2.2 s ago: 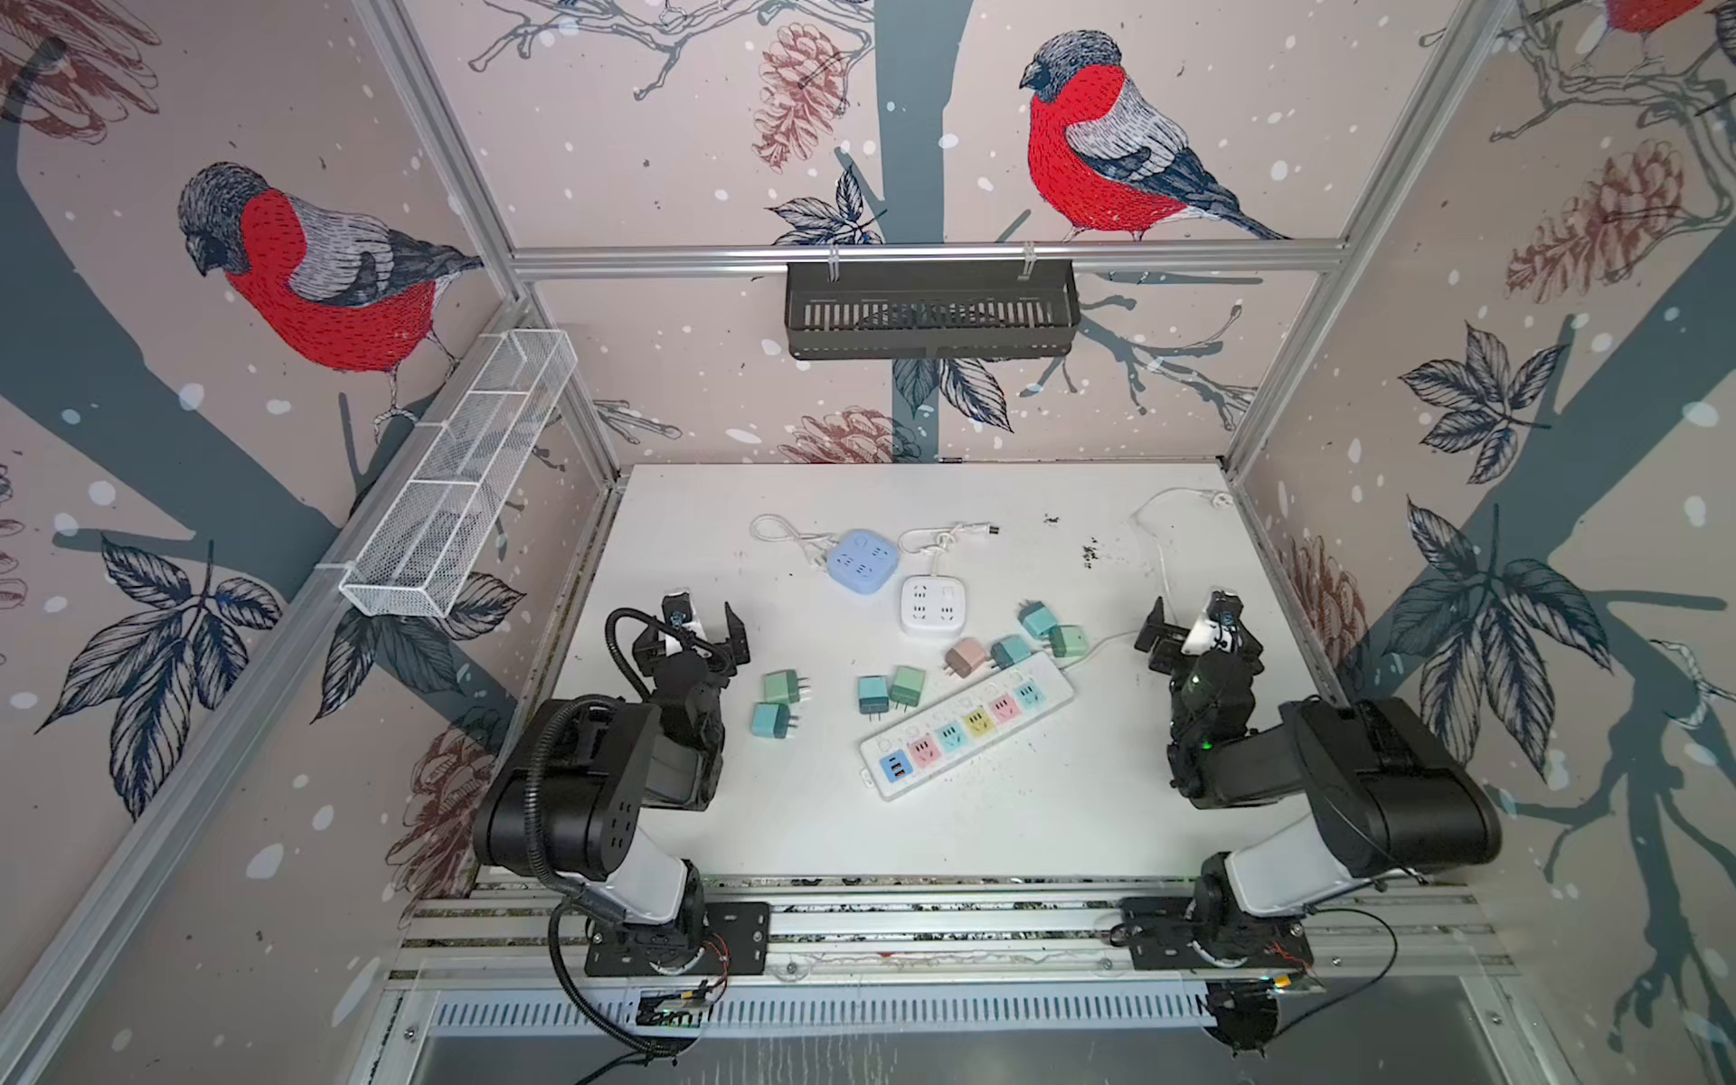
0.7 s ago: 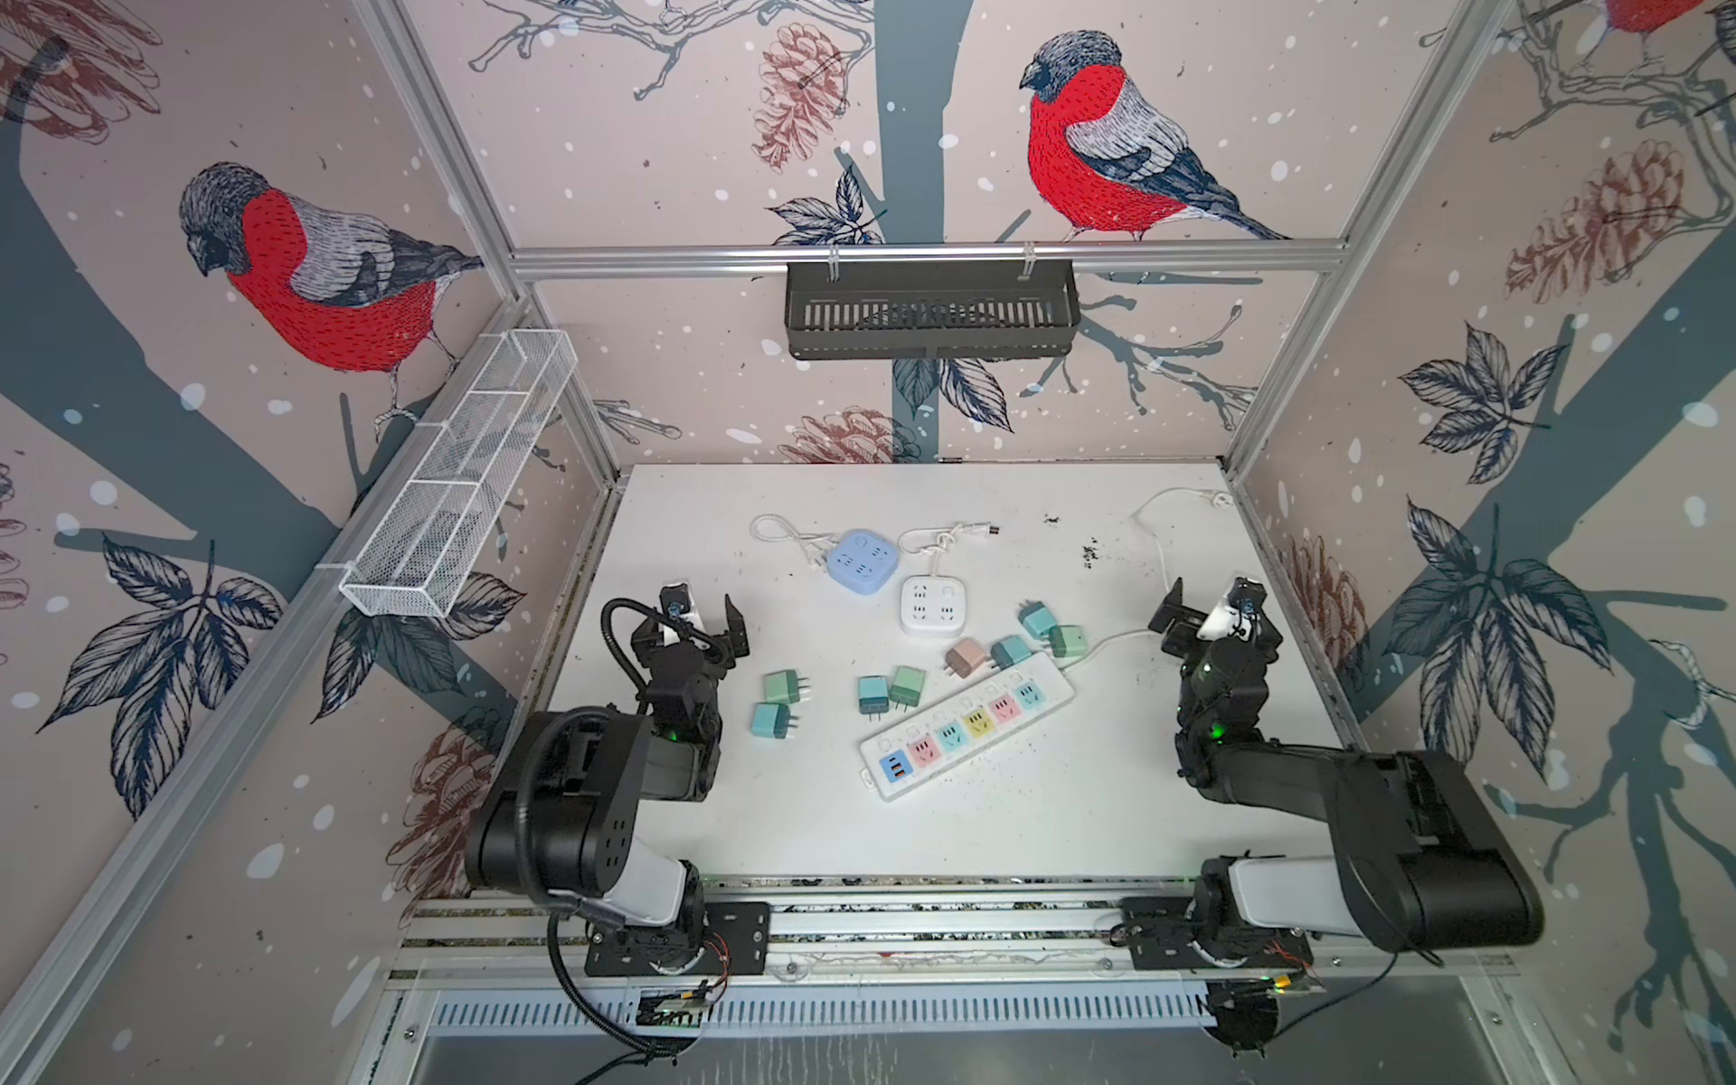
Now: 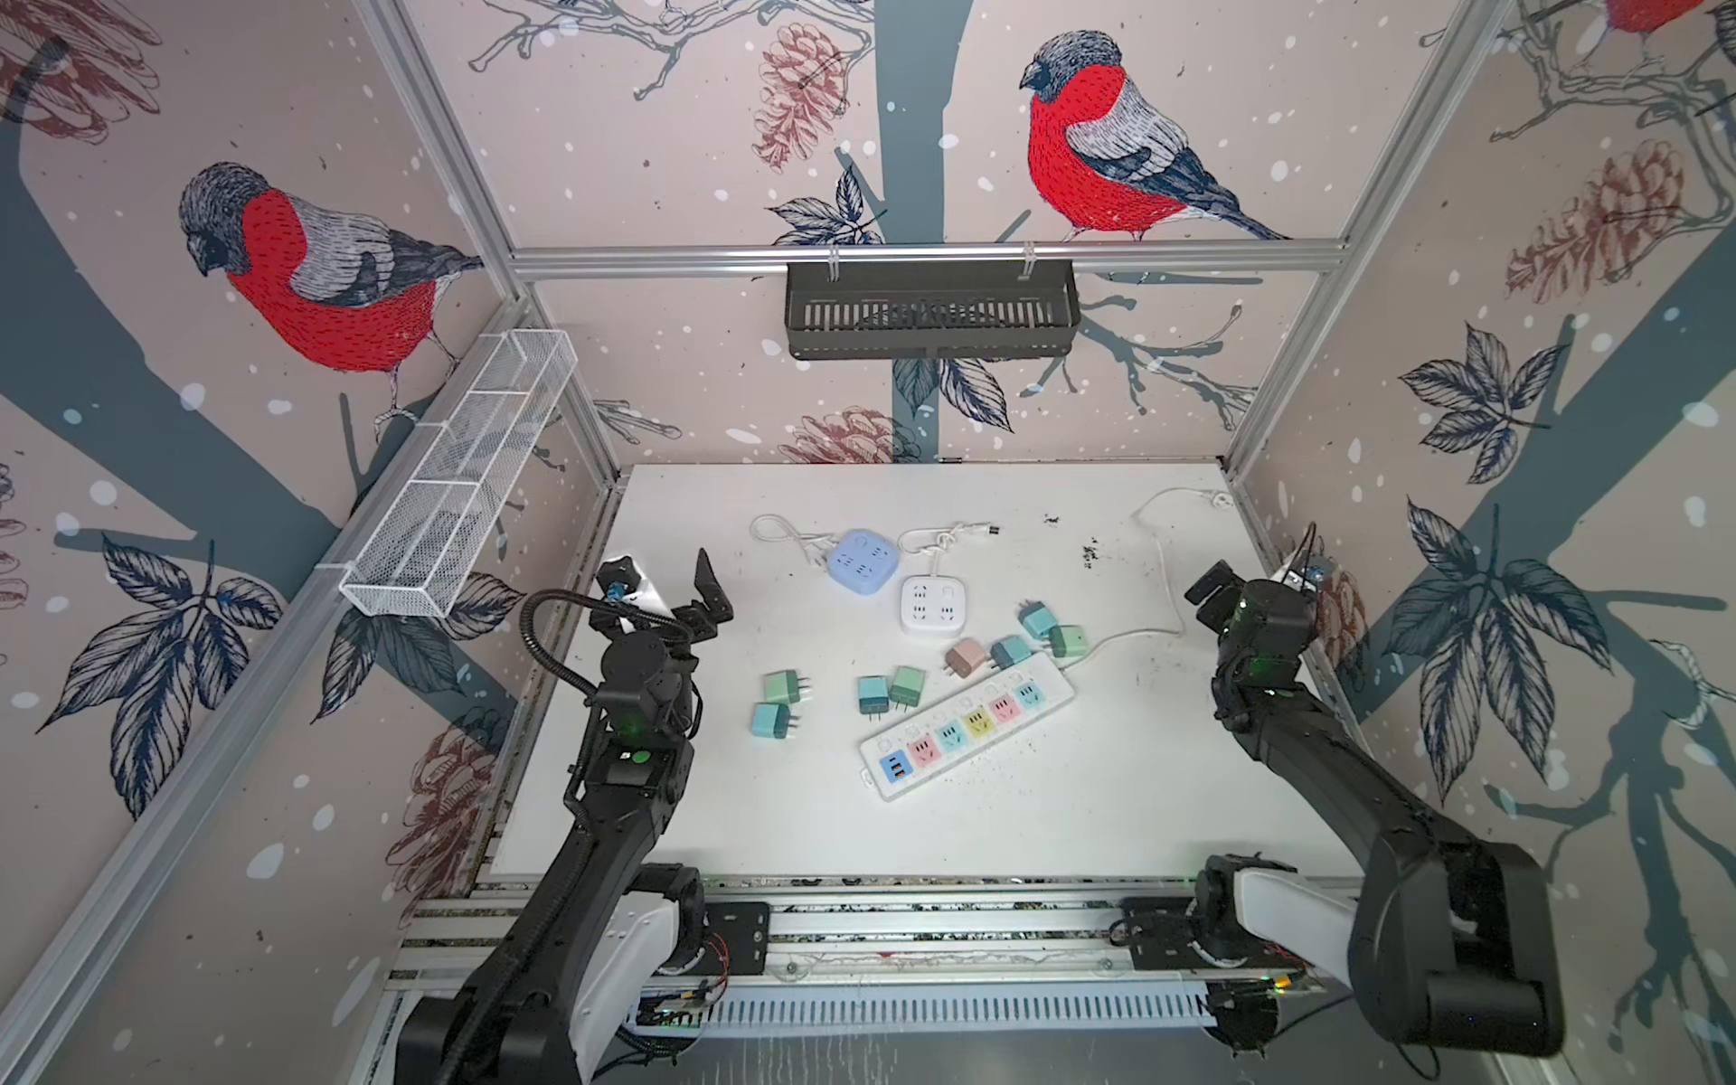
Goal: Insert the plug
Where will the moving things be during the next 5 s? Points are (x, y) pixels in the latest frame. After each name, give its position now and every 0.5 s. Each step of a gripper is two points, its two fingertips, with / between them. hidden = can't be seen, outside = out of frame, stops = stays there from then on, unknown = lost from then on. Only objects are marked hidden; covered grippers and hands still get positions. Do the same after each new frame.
left gripper: (616, 556)/(703, 548) (610, 580)/(694, 572) (648, 621)/(727, 629) (678, 635)/(754, 643) stops
right gripper: (1218, 561)/(1297, 575) (1204, 580)/(1283, 589) (1131, 542)/(1207, 551) (1066, 570)/(1107, 583) (1028, 586)/(1031, 624) (1026, 598)/(1031, 636) (1036, 604)/(1040, 643) (1057, 591)/(1060, 631) (1052, 567)/(1053, 606) (1038, 553)/(1035, 591) (1026, 555)/(1021, 592)

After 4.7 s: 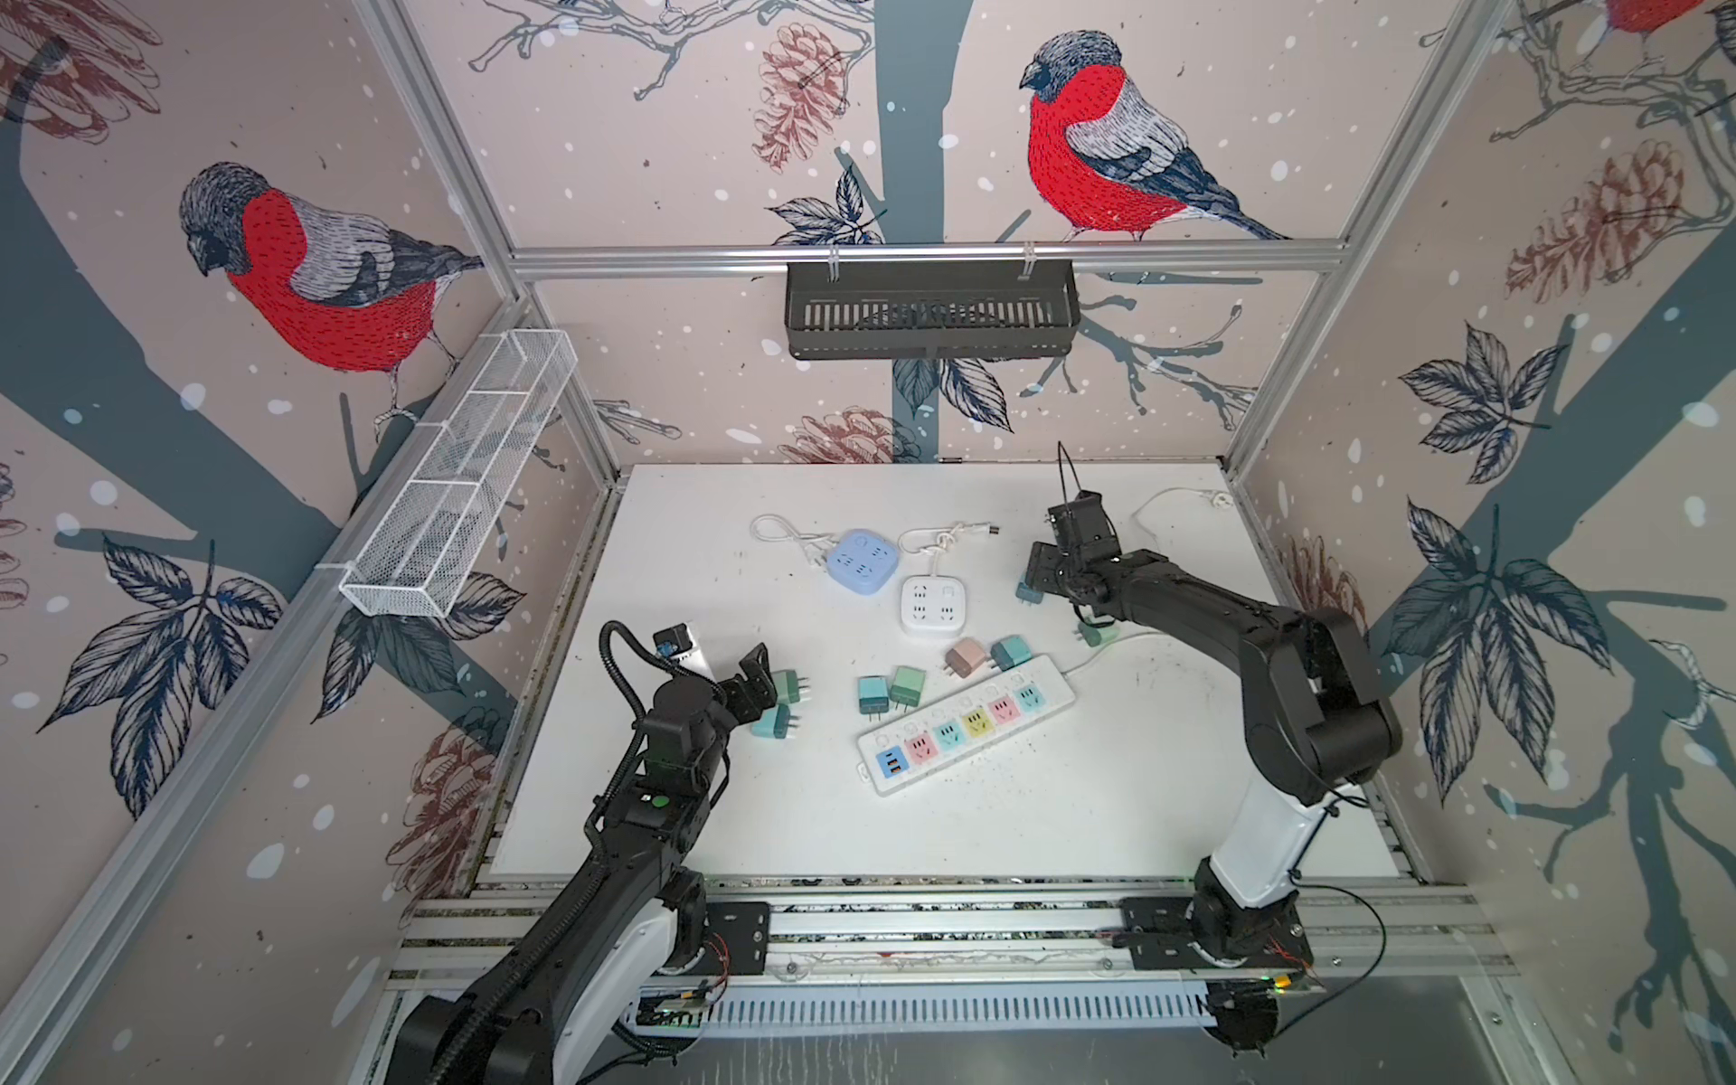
teal plug adapter: (1031, 586) hidden hidden hidden (1055, 578) (1082, 591) (1096, 610) (1063, 649) (1021, 664) (991, 673) (986, 667)
left gripper: (689, 635)/(765, 643) (689, 635)/(765, 643) (689, 635)/(765, 643) (689, 635)/(765, 643) (689, 635)/(765, 643) (690, 634)/(766, 641) (711, 626)/(778, 633) (789, 614)/(827, 632) (879, 637)/(909, 675) (955, 653)/(974, 696) (971, 648)/(987, 683)
right gripper: (1033, 551)/(1028, 589) (1019, 559)/(1016, 596) (1012, 566)/(1009, 601) (1015, 571)/(1014, 606) (1030, 576)/(1055, 588) (1060, 590)/(1102, 593) (1072, 615)/(1117, 605) (1042, 661)/(1081, 632) (1003, 677)/(1034, 644) (977, 690)/(1000, 651) (976, 688)/(994, 647)

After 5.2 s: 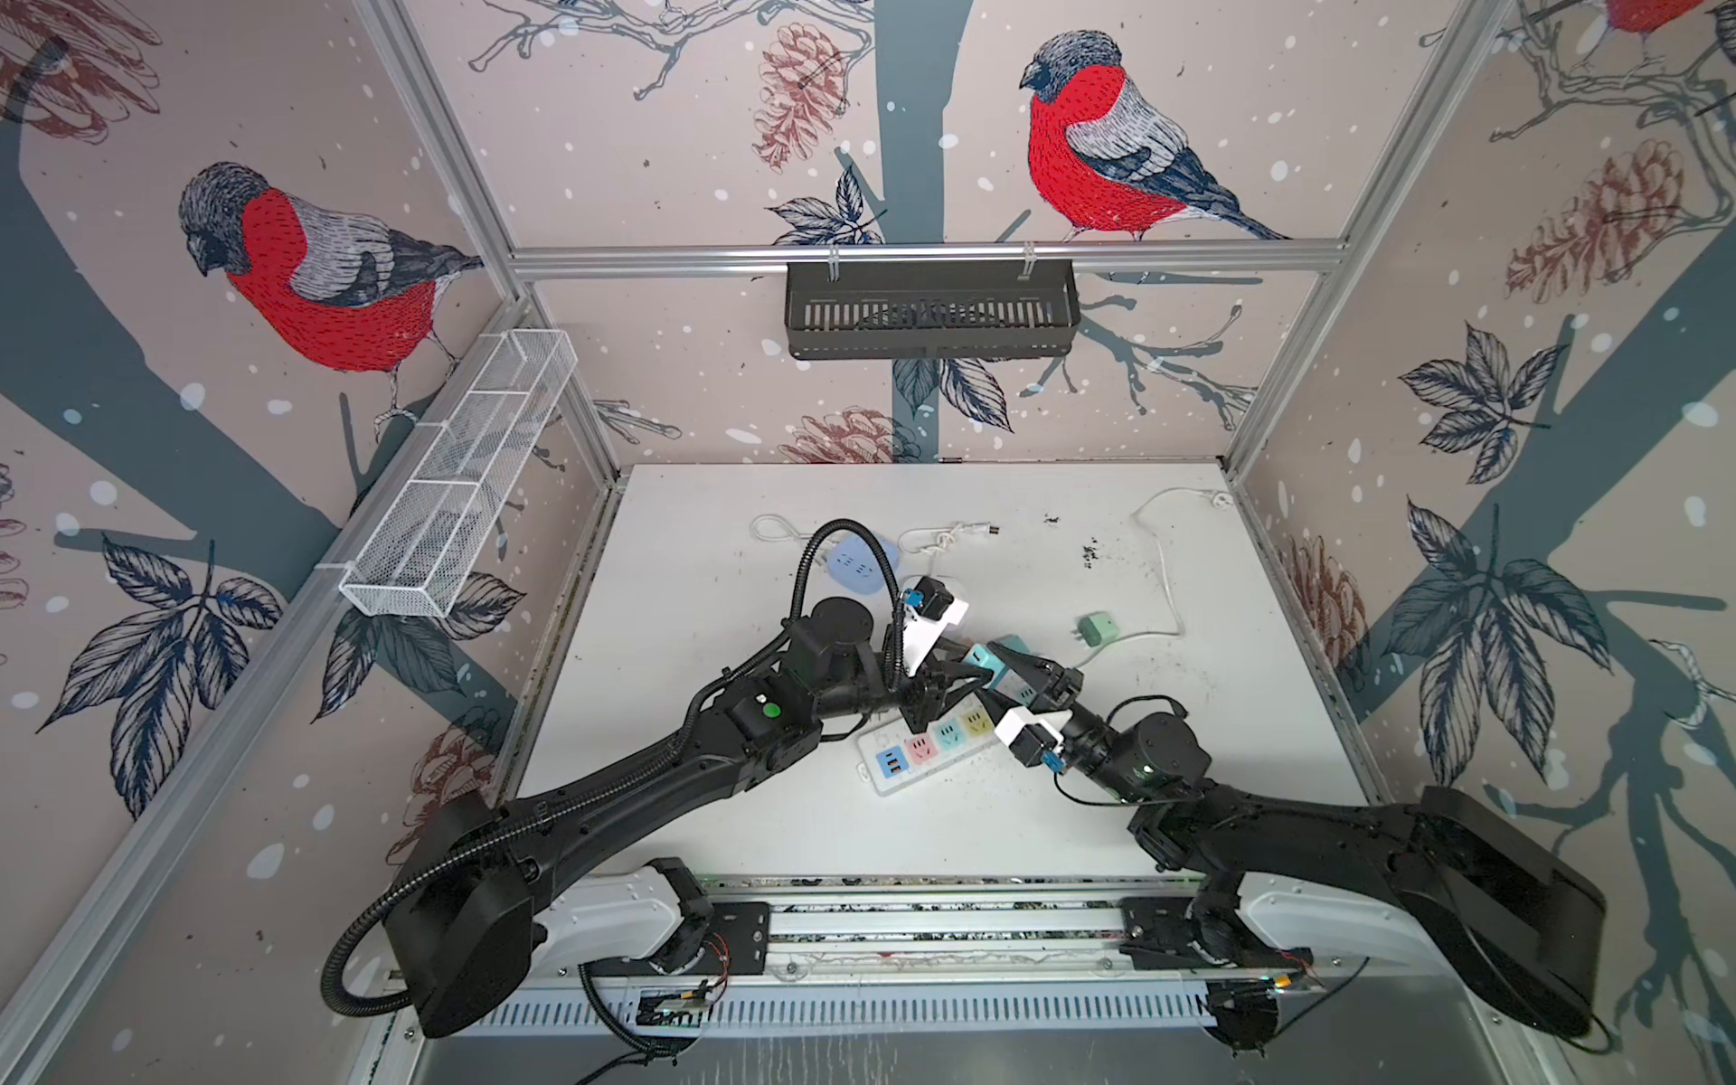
teal plug adapter: (985, 665) (982, 662) (977, 651) (951, 540) (934, 542) (914, 578) hidden hidden hidden hidden hidden
left gripper: (974, 646)/(990, 678) (976, 648)/(993, 675) (974, 639)/(995, 664) (942, 529)/(975, 542) (921, 537)/(956, 542) (903, 576)/(940, 582) (969, 628)/(988, 641) (987, 653)/(1010, 658) (1011, 684)/(1039, 675) (1017, 698)/(1050, 685) (1017, 703)/(1052, 689)
right gripper: (976, 686)/(993, 646) (976, 686)/(993, 646) (976, 693)/(1031, 634) (1092, 597)/(1178, 592) (1185, 608)/(1266, 638) (1182, 613)/(1261, 646) (1171, 616)/(1249, 648) stops

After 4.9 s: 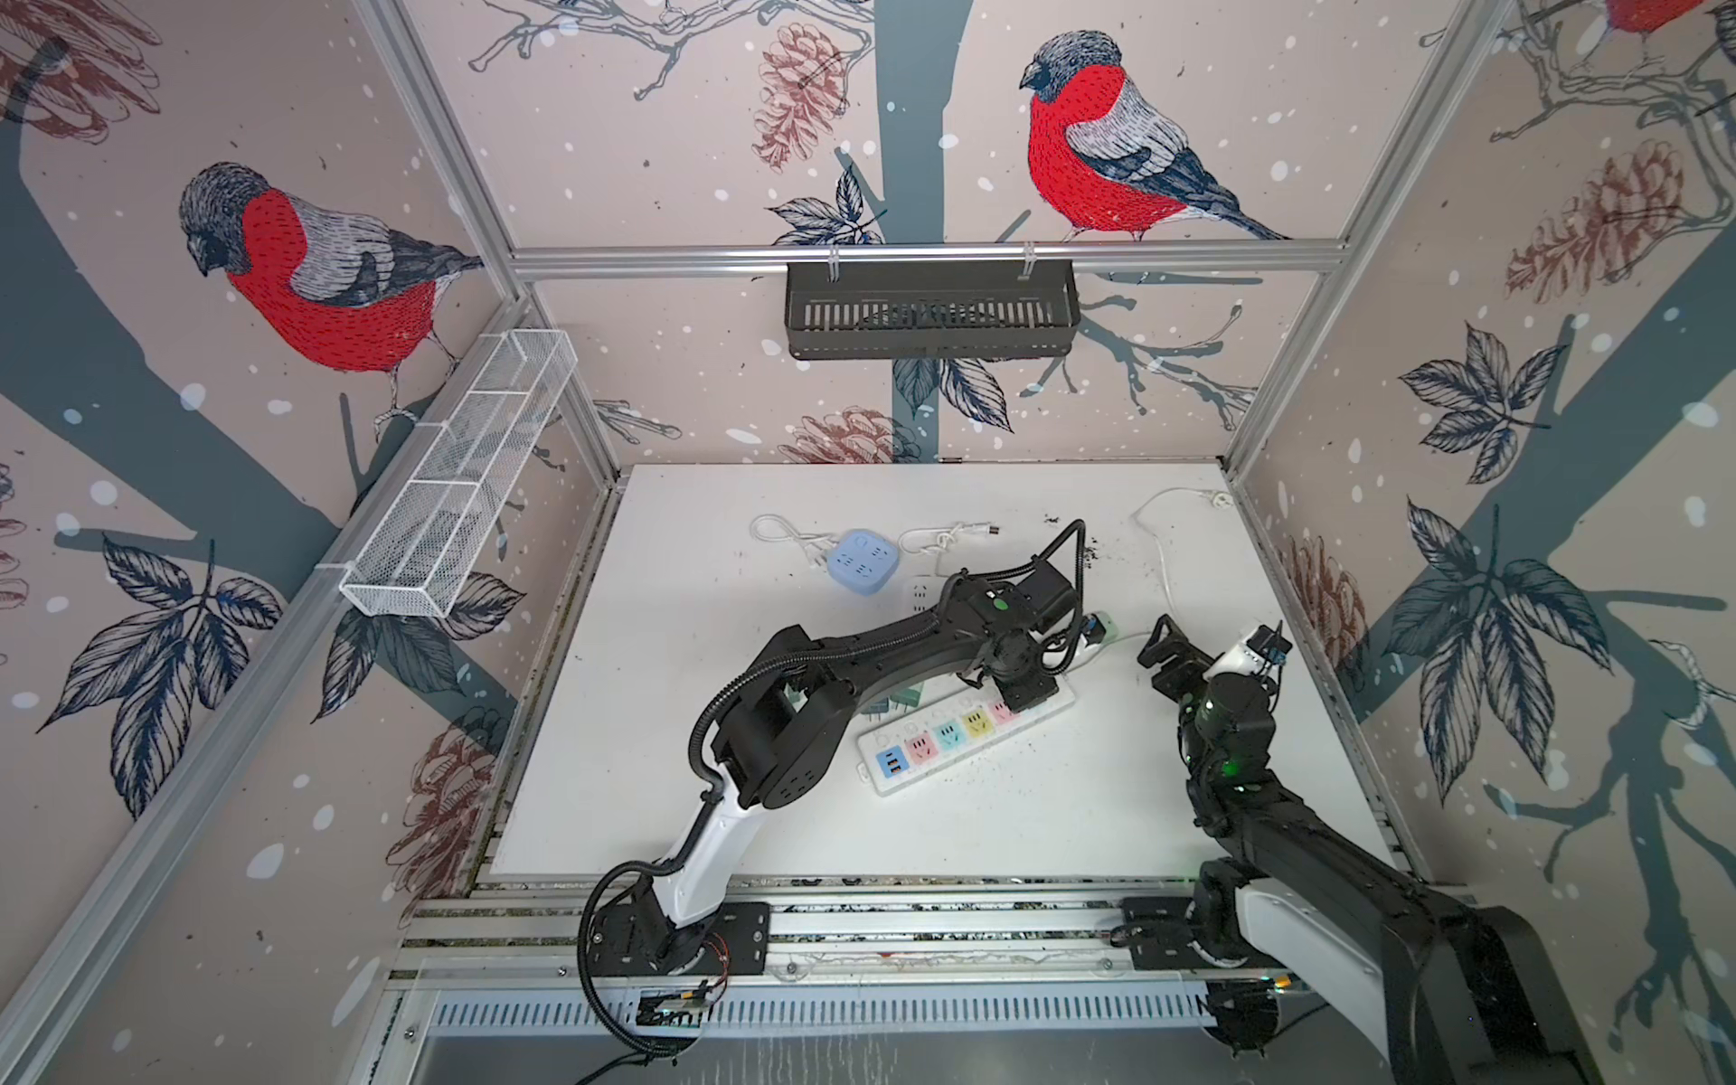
left gripper: (1017, 703)/(1052, 689) (1017, 703)/(1052, 689) (1017, 703)/(1052, 689) (1014, 703)/(1050, 687) (1009, 703)/(1047, 685) (985, 685)/(1025, 680) (922, 632)/(966, 667) (869, 597)/(924, 648) (825, 578)/(898, 621) stops
right gripper: (1166, 616)/(1245, 646) (1166, 616)/(1245, 646) (1166, 616)/(1245, 646) (1166, 616)/(1245, 646) (1166, 616)/(1245, 646) (1163, 613)/(1239, 642) (1154, 606)/(1221, 632) (1126, 601)/(1170, 633) (1080, 599)/(1090, 646) (1063, 593)/(1060, 635) (1044, 583)/(1039, 622)

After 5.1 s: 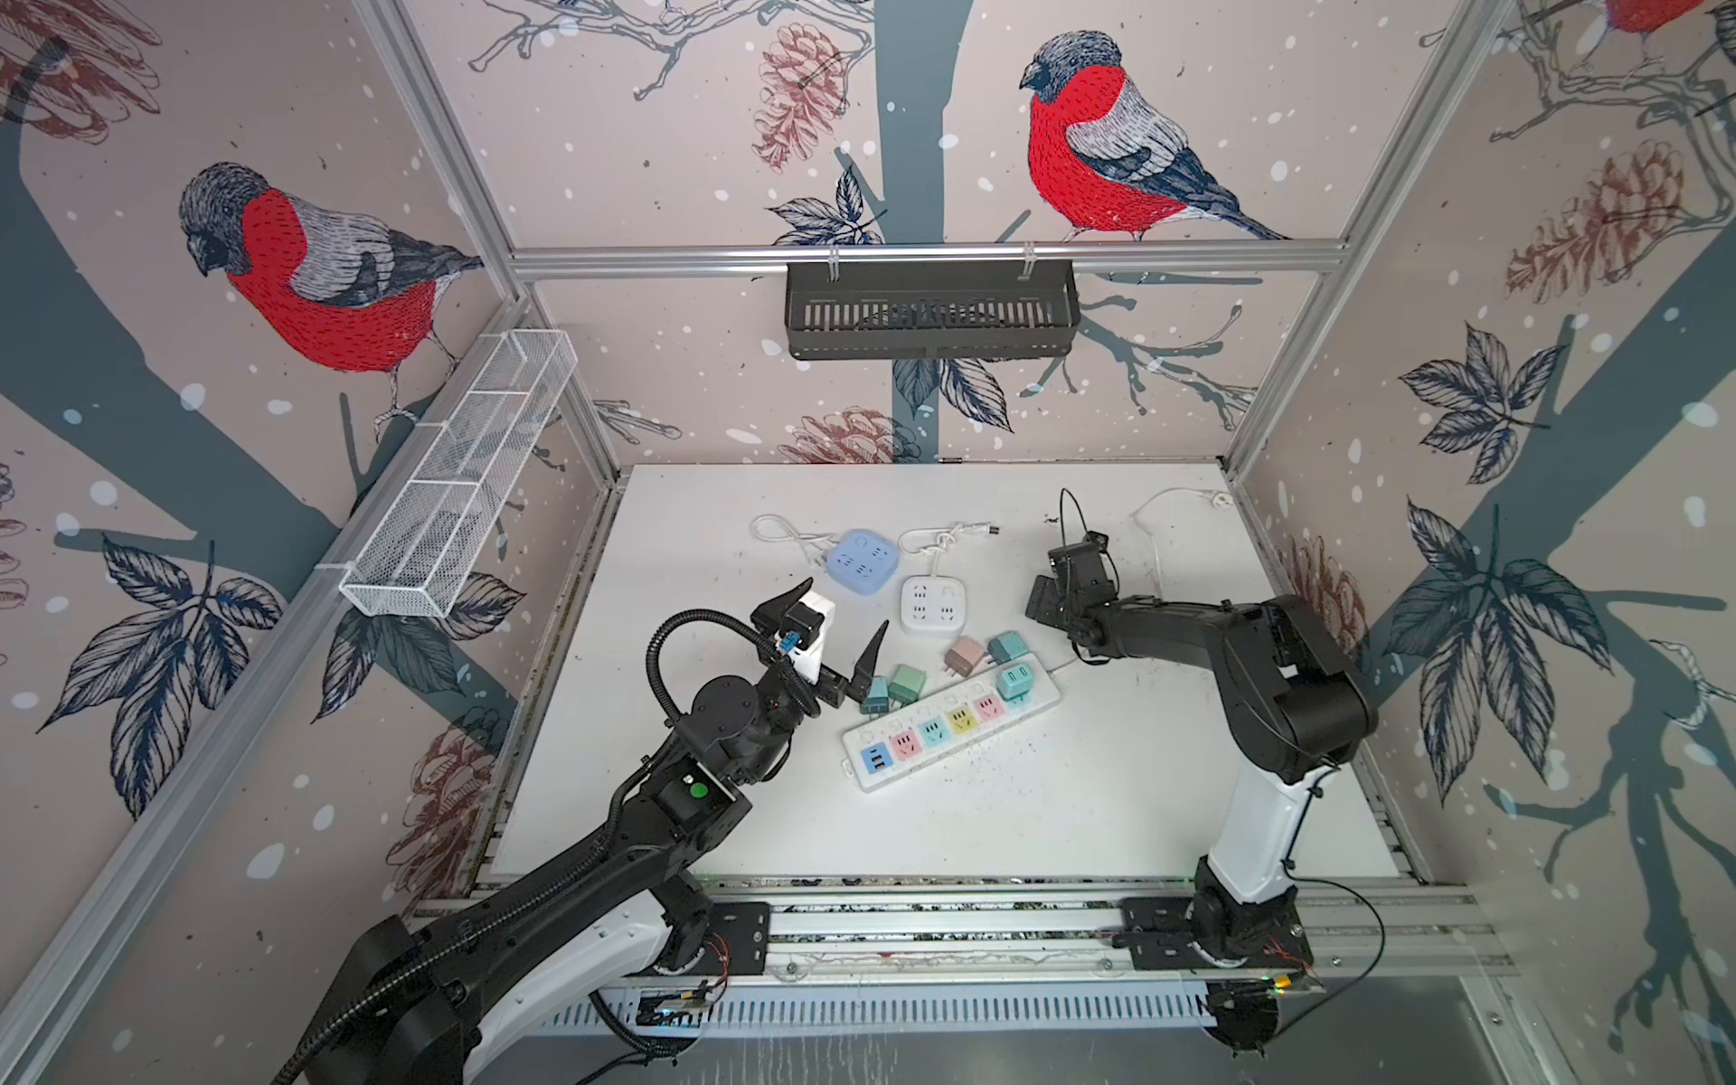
green plug adapter: hidden hidden hidden hidden hidden (1055, 583) (1051, 584) (1034, 598) (1018, 608) (985, 632) (967, 643)
left gripper: (814, 575)/(887, 621) (811, 575)/(887, 618) (811, 573)/(887, 616) (811, 572)/(887, 616) (813, 572)/(889, 616) (816, 570)/(892, 614) (828, 571)/(902, 616) (848, 578)/(913, 634) (881, 590)/(934, 657) (907, 599)/(951, 668) (929, 607)/(956, 669)
right gripper: (1039, 580)/(1033, 618) (1044, 589)/(1042, 624) (1042, 591)/(1039, 626) (1048, 591)/(1048, 629) (1043, 583)/(1065, 601) (1033, 574)/(1071, 577) (1026, 575)/(1067, 561) (1007, 598)/(1044, 573) (991, 611)/(1024, 580) (963, 640)/(985, 603) (952, 658)/(967, 618)

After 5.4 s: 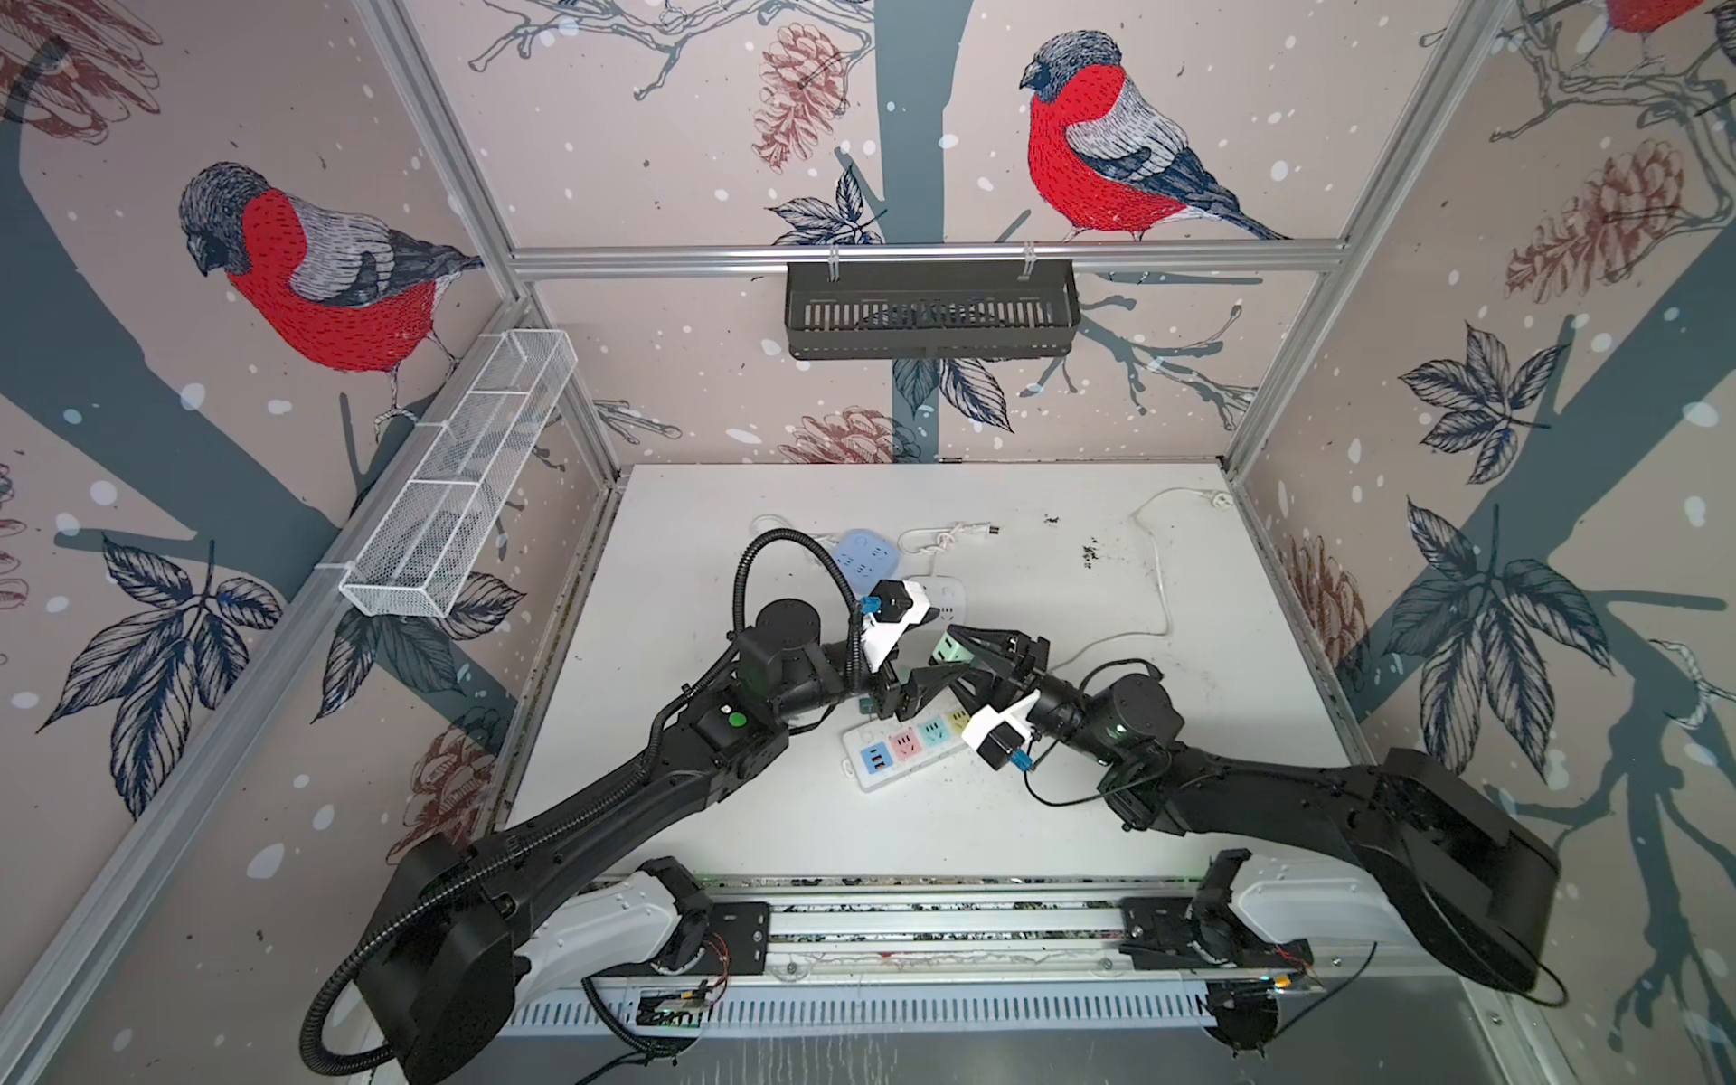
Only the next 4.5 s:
green plug adapter: (952, 651) (947, 646) (943, 634) (938, 586) hidden hidden hidden hidden hidden hidden
left gripper: (947, 613)/(960, 670) (947, 629)/(958, 659) (941, 620)/(960, 646) (931, 572)/(958, 595) (932, 584)/(958, 600) (947, 624)/(969, 636) (947, 658)/(972, 652) (953, 677)/(985, 666) (961, 695)/(993, 681) (967, 704)/(1000, 690)
right gripper: (944, 673)/(952, 629) (936, 665)/(941, 624) (940, 673)/(987, 607) (1009, 635)/(1084, 593) (1106, 594)/(1187, 590) (1162, 588)/(1241, 608) (1175, 583)/(1256, 608) stops

